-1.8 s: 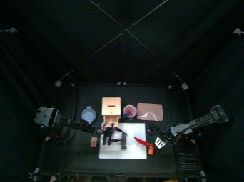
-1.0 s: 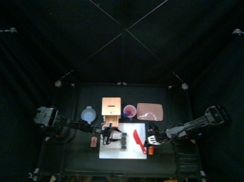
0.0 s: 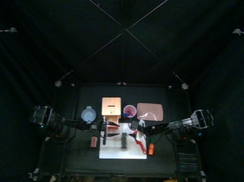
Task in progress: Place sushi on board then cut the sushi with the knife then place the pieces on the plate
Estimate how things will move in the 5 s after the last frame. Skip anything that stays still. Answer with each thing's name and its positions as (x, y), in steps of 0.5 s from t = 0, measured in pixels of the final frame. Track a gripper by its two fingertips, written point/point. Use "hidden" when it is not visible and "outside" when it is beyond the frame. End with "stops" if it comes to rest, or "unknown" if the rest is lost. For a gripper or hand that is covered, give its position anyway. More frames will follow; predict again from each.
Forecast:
dark green sushi piece: (124, 135) (124, 135) (124, 135) (125, 134) (134, 130) hidden hidden (141, 112) stops
left gripper: (120, 126)/(119, 134) (114, 123)/(113, 131) (111, 122)/(110, 129) stops
right gripper: (130, 127)/(128, 134) (127, 129)/(126, 137) (125, 132)/(125, 138) (125, 132)/(125, 136) (134, 128)/(133, 132) (142, 116)/(142, 120) (142, 111)/(141, 115) (141, 111)/(140, 116) (138, 121)/(137, 126) (126, 136)/(125, 141) (124, 137)/(124, 141)

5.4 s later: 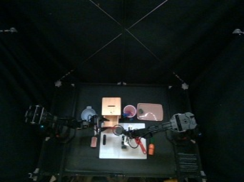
dark green sushi piece: (124, 138) hidden hidden (148, 112) stops
right gripper: (124, 136)/(124, 140) (135, 126)/(135, 130) (146, 116)/(146, 120) (148, 110)/(147, 115) (148, 109)/(147, 114) (143, 118)/(143, 123) (132, 135)/(132, 140) (125, 140)/(125, 146) (125, 141)/(124, 146) (124, 141)/(124, 145) (127, 139)/(126, 143)

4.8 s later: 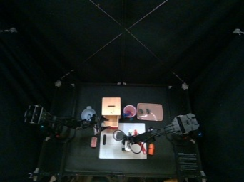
dark green sushi piece: (124, 142) hidden hidden (155, 112) stops
right gripper: (124, 141)/(124, 145) (130, 137)/(129, 141) (148, 117)/(147, 121) (155, 110)/(154, 114) (154, 110)/(153, 115) (152, 115)/(151, 120) (139, 130)/(139, 136) (127, 145)/(127, 151) (124, 148)/(124, 152) (135, 135)/(135, 139) (153, 119)/(152, 123)

